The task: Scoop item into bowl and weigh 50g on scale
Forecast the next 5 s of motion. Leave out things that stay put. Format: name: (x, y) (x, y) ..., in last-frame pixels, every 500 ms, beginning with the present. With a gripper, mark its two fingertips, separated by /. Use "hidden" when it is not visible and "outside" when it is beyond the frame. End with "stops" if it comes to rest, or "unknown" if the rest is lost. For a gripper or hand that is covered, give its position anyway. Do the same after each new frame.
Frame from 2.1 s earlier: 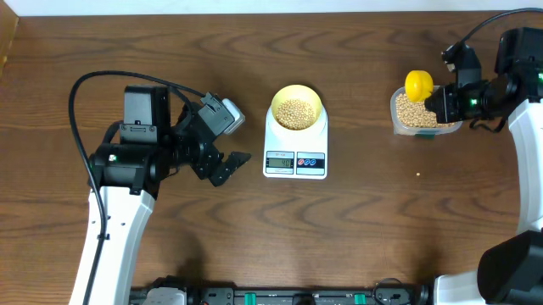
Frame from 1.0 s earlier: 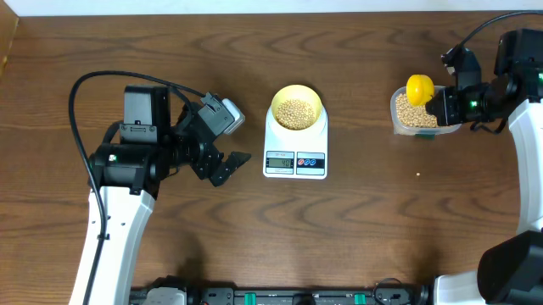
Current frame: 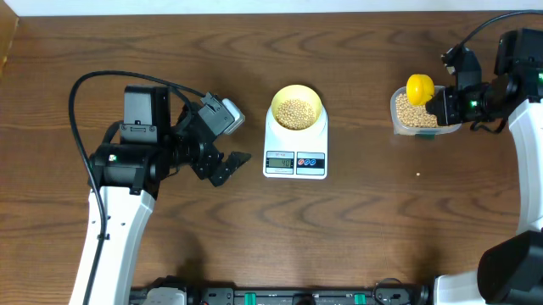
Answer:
yellow measuring scoop: (420, 90) (426, 88) (431, 87) stops
robot's right gripper: (428, 106)/(428, 106) (428, 106)/(428, 106) (439, 103)/(439, 103) stops

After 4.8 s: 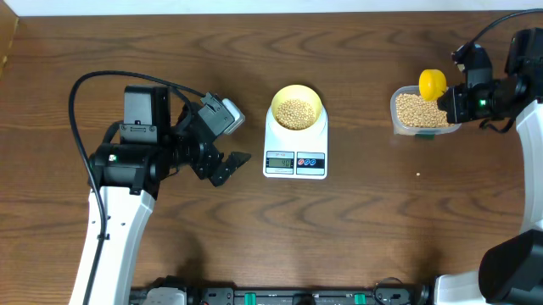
yellow measuring scoop: (433, 86) (433, 83) (440, 72) (449, 69) (449, 83) (456, 83) (462, 82) (461, 85) (460, 87) stops
robot's right gripper: (440, 102)/(440, 102) (441, 100)/(441, 100) (445, 90)/(445, 90) (454, 86)/(454, 86) (452, 99)/(452, 99) (458, 98)/(458, 98) (465, 97)/(465, 97) (458, 96)/(458, 96) (454, 101)/(454, 101) (462, 105)/(462, 105) (464, 105)/(464, 105)

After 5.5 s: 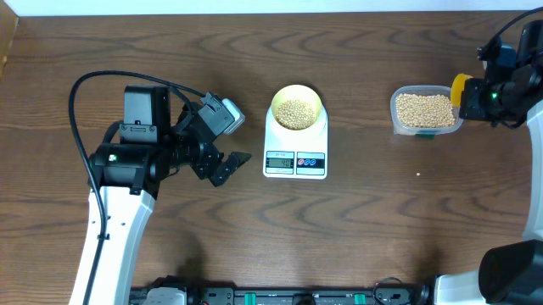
yellow measuring scoop: (461, 90) (467, 92) (476, 87) (467, 83) (441, 93) (428, 102) (422, 102) (416, 105) (430, 108) (442, 107) (441, 98)
robot's right gripper: (465, 105)/(465, 105) (471, 108)/(471, 108) (478, 103)/(478, 103) (465, 101)/(465, 101) (446, 106)/(446, 106) (434, 112)/(434, 112) (422, 114)/(422, 114) (415, 119)/(415, 119) (437, 120)/(437, 120) (459, 121)/(459, 121) (453, 111)/(453, 111)

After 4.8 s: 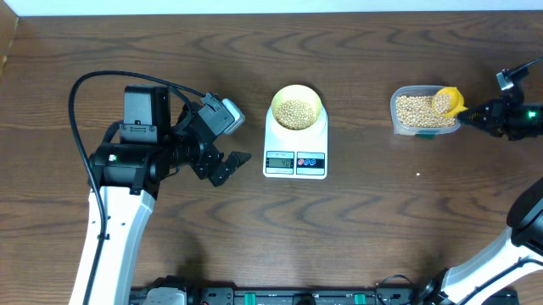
yellow measuring scoop: (449, 103) (429, 91) (386, 91) (348, 86) (325, 81) (312, 88) (302, 97) (303, 96) (305, 95) (302, 95) (300, 95)
robot's right gripper: (459, 116)/(459, 116) (440, 107)/(440, 107) (400, 106)/(400, 106) (357, 99)/(357, 99) (335, 86)/(335, 86) (324, 96)/(324, 96) (314, 110)/(314, 110) (314, 103)/(314, 103) stops

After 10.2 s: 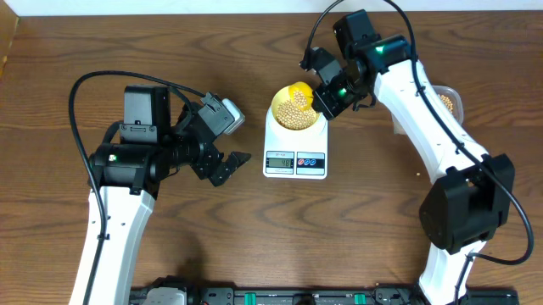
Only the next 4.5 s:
yellow measuring scoop: (300, 97) (298, 97) (296, 97) (297, 94) (307, 86) (328, 76) (374, 71) (436, 82) (437, 76) (412, 67)
robot's right gripper: (315, 106)/(315, 106) (314, 106)/(314, 106) (311, 107)/(311, 107) (309, 105)/(309, 105) (323, 98)/(323, 98) (329, 91)/(329, 91) (409, 77)/(409, 77) (444, 97)/(444, 97) (441, 95)/(441, 95) (423, 95)/(423, 95)

